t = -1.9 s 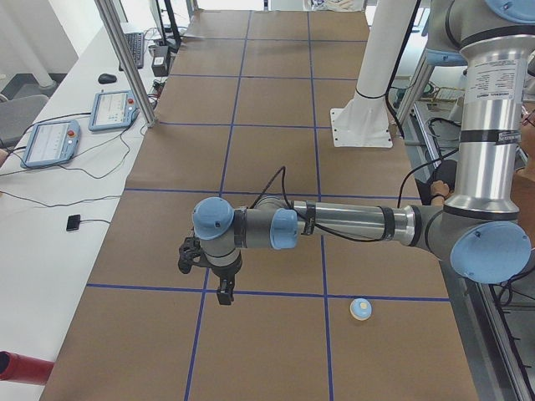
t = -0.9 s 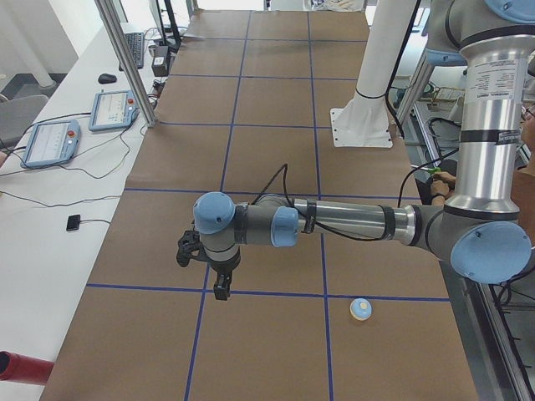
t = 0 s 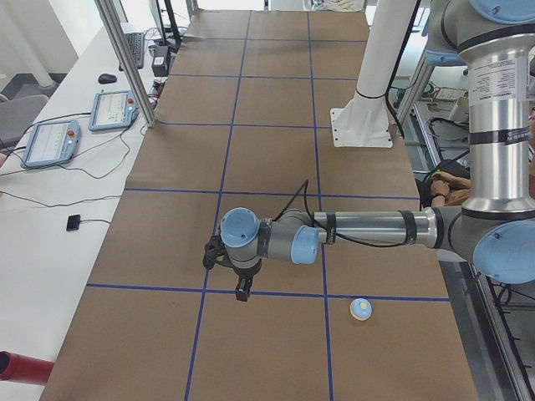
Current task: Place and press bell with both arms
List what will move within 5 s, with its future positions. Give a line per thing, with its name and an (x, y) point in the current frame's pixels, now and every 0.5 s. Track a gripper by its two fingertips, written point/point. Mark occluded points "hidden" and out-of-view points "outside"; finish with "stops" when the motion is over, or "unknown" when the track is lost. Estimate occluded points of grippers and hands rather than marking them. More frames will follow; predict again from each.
robot's left gripper: (246, 294)/(254, 266) (284, 292)/(288, 265) (321, 299)/(323, 272) (341, 306)/(342, 279) (349, 315)/(351, 288) (351, 316)/(352, 290) (353, 313)/(354, 287) (357, 316)/(359, 290) (361, 320)/(363, 294) stops

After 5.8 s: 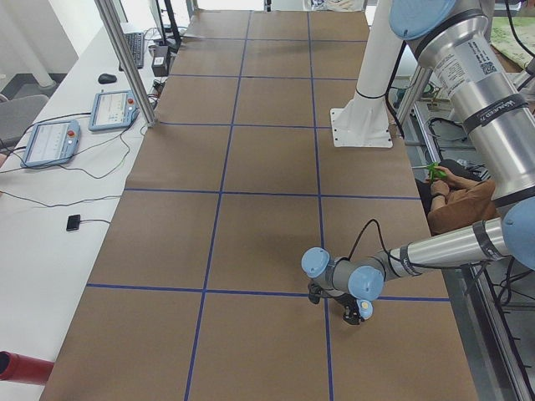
small blue and white bell: (360, 309) (361, 308) (350, 288) (334, 256) (308, 218) (274, 174) (259, 146) (259, 131) (259, 115) (261, 120) (261, 123)
robot's left gripper: (361, 321)/(363, 298) (362, 319)/(363, 300) (359, 298)/(361, 280) (338, 262)/(339, 245) (299, 221)/(301, 206) (265, 180)/(269, 167) (253, 141)/(255, 130) (251, 122)/(251, 114) (259, 122)/(259, 114) (262, 127)/(262, 119) (262, 127)/(263, 119)

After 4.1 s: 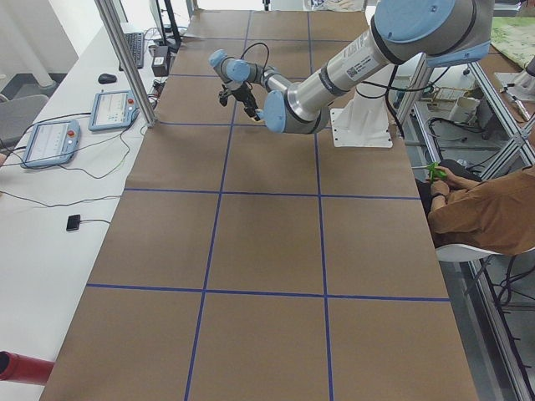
small blue and white bell: (259, 114) (261, 121) (261, 123) (261, 124) (261, 124) (261, 124) (261, 124) (261, 124) hidden hidden hidden
robot's left gripper: (260, 123)/(260, 115) (262, 127)/(263, 119) (262, 127)/(262, 119) (262, 127)/(262, 119) (262, 127)/(262, 119) (258, 120)/(259, 111) (250, 111)/(250, 99) (251, 142)/(253, 127) (250, 167)/(254, 150) (247, 177)/(252, 160) (247, 178)/(252, 160)
robot's right gripper: (268, 12)/(266, 6) (269, 13)/(266, 6) (269, 13)/(266, 6) (268, 13)/(265, 6) (268, 13)/(265, 6) (265, 13)/(262, 6) (256, 22)/(251, 15) (251, 49)/(248, 43) (261, 87)/(262, 80) (267, 111)/(267, 110) (263, 118)/(263, 118)

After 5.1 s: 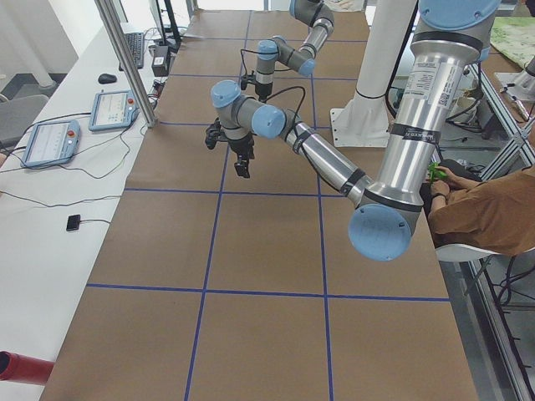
robot's left gripper: (247, 178)/(252, 160) (248, 178)/(252, 161) (248, 178)/(253, 160) (247, 178)/(252, 160) (244, 191)/(251, 172) (237, 220)/(247, 198) (238, 248)/(248, 222) (246, 256)/(253, 229) (253, 257)/(261, 230) (257, 266)/(263, 238) (256, 271)/(263, 244)
robot's right gripper: (261, 118)/(261, 118) (258, 119)/(258, 119) (256, 118)/(256, 118) (255, 95)/(255, 95) (255, 60)/(255, 59) (261, 30)/(259, 24) (270, 16)/(267, 9) (269, 12)/(268, 5) stops

